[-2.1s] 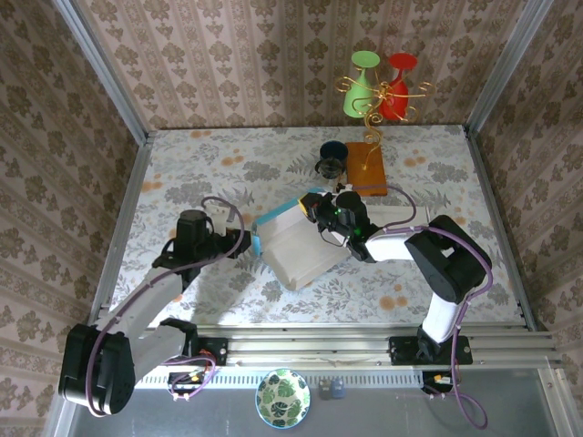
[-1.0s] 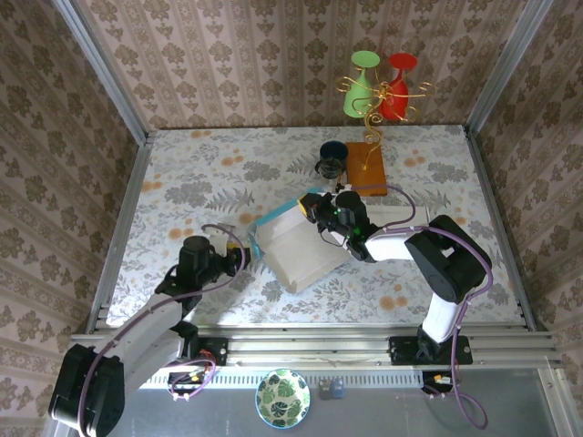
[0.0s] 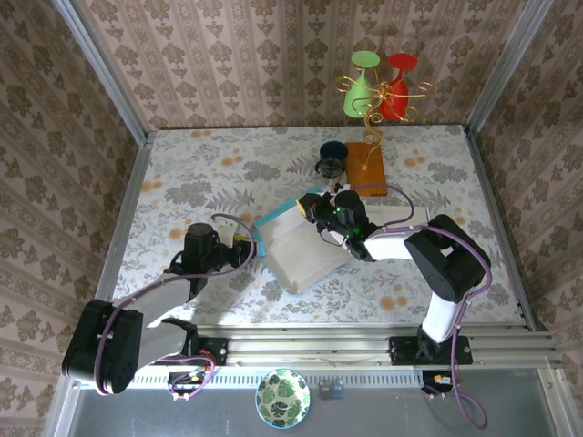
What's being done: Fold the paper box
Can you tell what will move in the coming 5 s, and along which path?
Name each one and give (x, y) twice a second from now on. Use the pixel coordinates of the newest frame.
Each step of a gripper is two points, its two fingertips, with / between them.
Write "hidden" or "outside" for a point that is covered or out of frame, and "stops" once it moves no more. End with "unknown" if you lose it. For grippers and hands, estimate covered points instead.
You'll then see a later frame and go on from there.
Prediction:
blue and white paper box: (302, 239) (302, 240) (302, 242) (303, 242) (304, 243) (304, 243) (303, 244) (302, 246) (296, 233) (293, 223) (295, 220)
robot's left gripper: (249, 239)/(257, 242) (254, 239)/(261, 242) (255, 237)/(261, 239) (255, 235)/(262, 236) (256, 233)/(258, 233) (259, 231)/(260, 231) (257, 231)/(258, 231) (261, 228)/(262, 228) (253, 218)/(254, 218) (256, 203)/(256, 203) (266, 200)/(266, 200)
robot's right gripper: (297, 200)/(297, 200) (296, 201)/(296, 202) (296, 201)/(296, 201) (296, 202)/(296, 202) (296, 203)/(296, 203) (298, 201)/(298, 202) (298, 202)/(298, 202) (295, 200)/(300, 211) (329, 168)/(338, 180) (357, 181)/(366, 186) (346, 180)/(354, 181)

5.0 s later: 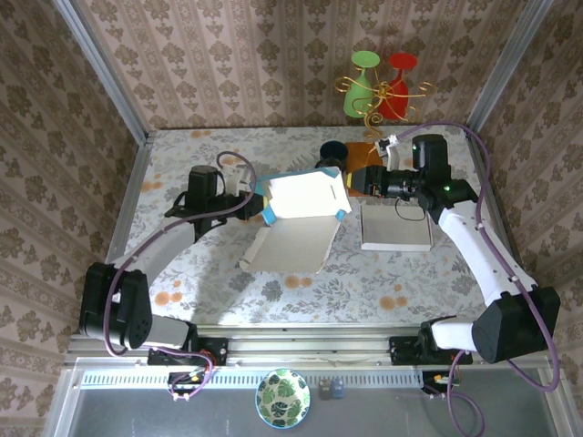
blue and white paper box: (295, 220) (295, 218) (296, 218) (298, 216) (302, 211) (305, 210) (307, 209) stops
robot's right gripper: (346, 180)/(354, 181) (341, 184)/(348, 184) (336, 185)/(344, 183) (335, 188)/(346, 186) (335, 184)/(344, 181) (337, 180)/(342, 179) (335, 182)/(341, 181) (333, 180)/(342, 177) stops

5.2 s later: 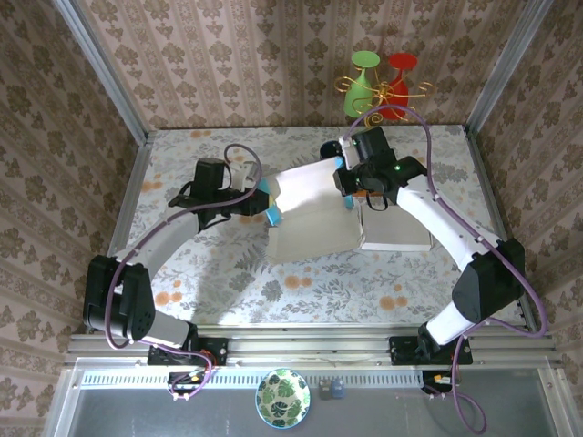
blue and white paper box: (312, 211) (315, 215) (318, 216) (321, 215) (323, 215) (324, 216) (322, 218) (315, 228) (306, 244) stops
robot's left gripper: (272, 201)/(272, 201) (278, 206)/(278, 206) (277, 207)/(277, 207) (279, 206)/(280, 206) (281, 206)/(281, 206) (282, 206)/(282, 206) (283, 205)/(284, 205) (276, 219)/(277, 219) (274, 231)/(276, 231) (272, 232)/(275, 232) (267, 234)/(272, 234)
robot's right gripper: (339, 178)/(343, 177) (345, 181)/(347, 181) (345, 183)/(347, 182) (350, 185)/(351, 184) (352, 184)/(354, 184) (356, 184)/(361, 183) (358, 184)/(359, 184) (349, 205)/(350, 205) (343, 217)/(344, 217) stops

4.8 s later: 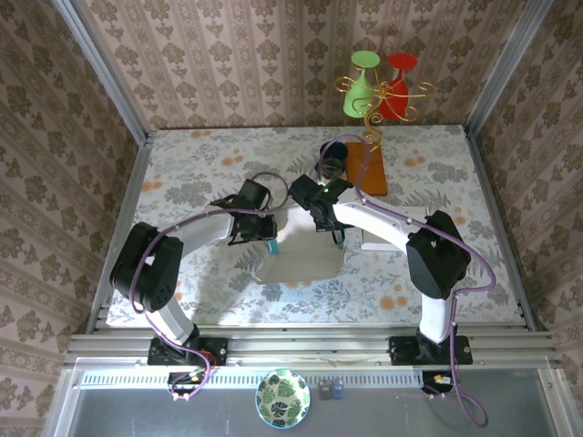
robot's left gripper: (268, 233)/(272, 233) (268, 234)/(270, 234) (264, 236)/(269, 235) (261, 238)/(267, 237) (265, 237)/(266, 237) (261, 239)/(264, 239) (262, 238)/(262, 238) (252, 242)/(269, 241) (256, 236)/(276, 233) (233, 193)/(253, 190) (227, 235)/(243, 231)
robot's right gripper: (340, 218)/(341, 218) (339, 219)/(340, 219) (338, 220)/(339, 220) (338, 222)/(339, 222) (337, 223)/(338, 222) (335, 224)/(336, 224) (334, 225)/(335, 225) (338, 227)/(340, 227) (341, 229)/(342, 229) (349, 245)/(350, 245) (346, 262)/(347, 262)

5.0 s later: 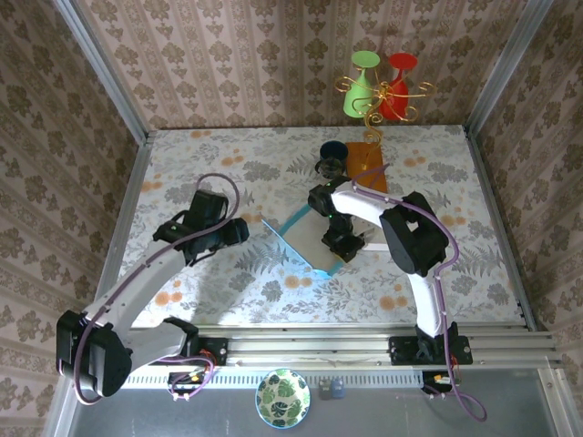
blue and white paper box: (311, 239) (302, 239) (299, 239) (299, 239) (297, 236) (294, 231) (291, 226) (291, 226) (291, 226) (291, 226) (283, 224)
robot's left gripper: (226, 235)/(243, 231) (240, 242)/(255, 236) (245, 240)/(257, 235) (252, 254)/(261, 247) (261, 248)/(269, 241) (272, 227)/(279, 220) (279, 206)/(287, 200) (224, 183)/(239, 178) (236, 237)/(255, 236) (237, 239)/(254, 238) (241, 235)/(252, 234)
robot's right gripper: (346, 261)/(347, 262) (328, 267)/(334, 273) (328, 229)/(335, 234) (346, 233)/(346, 233) (339, 239)/(340, 240) (328, 258)/(330, 259) (318, 259)/(324, 262) (325, 190)/(336, 187) (311, 188)/(321, 180) (304, 189)/(312, 180) (301, 186)/(307, 179)

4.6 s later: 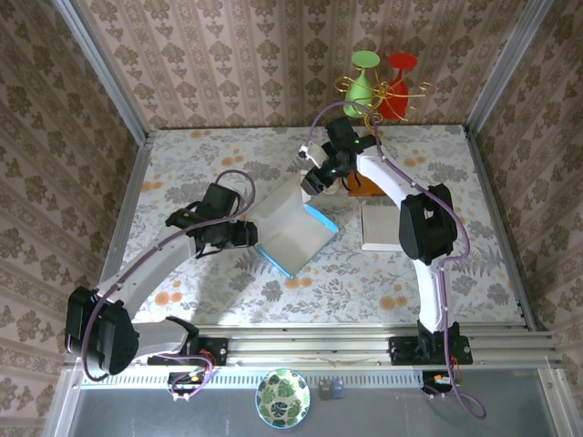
blue and white paper box: (291, 226) (281, 224) (272, 222) (271, 224) (273, 227) (273, 226) (273, 221) (280, 198) (281, 192) (280, 191) (286, 205)
robot's left gripper: (237, 238)/(252, 237) (242, 233)/(251, 233) (240, 222)/(242, 222) (219, 206)/(232, 207) (226, 210)/(237, 212) (228, 209)/(232, 210) (234, 206)/(234, 206) (245, 178)/(245, 178) (248, 177)/(248, 177) (248, 188)/(248, 188) (253, 198)/(253, 198)
robot's right gripper: (303, 188)/(311, 179) (301, 184)/(306, 178) (301, 184)/(301, 184) (306, 196)/(306, 196) (307, 197)/(308, 196) (307, 197)/(308, 196) (306, 196)/(307, 196) (312, 171)/(313, 171) (312, 173)/(312, 173) (310, 184)/(311, 184) (306, 197)/(319, 197)

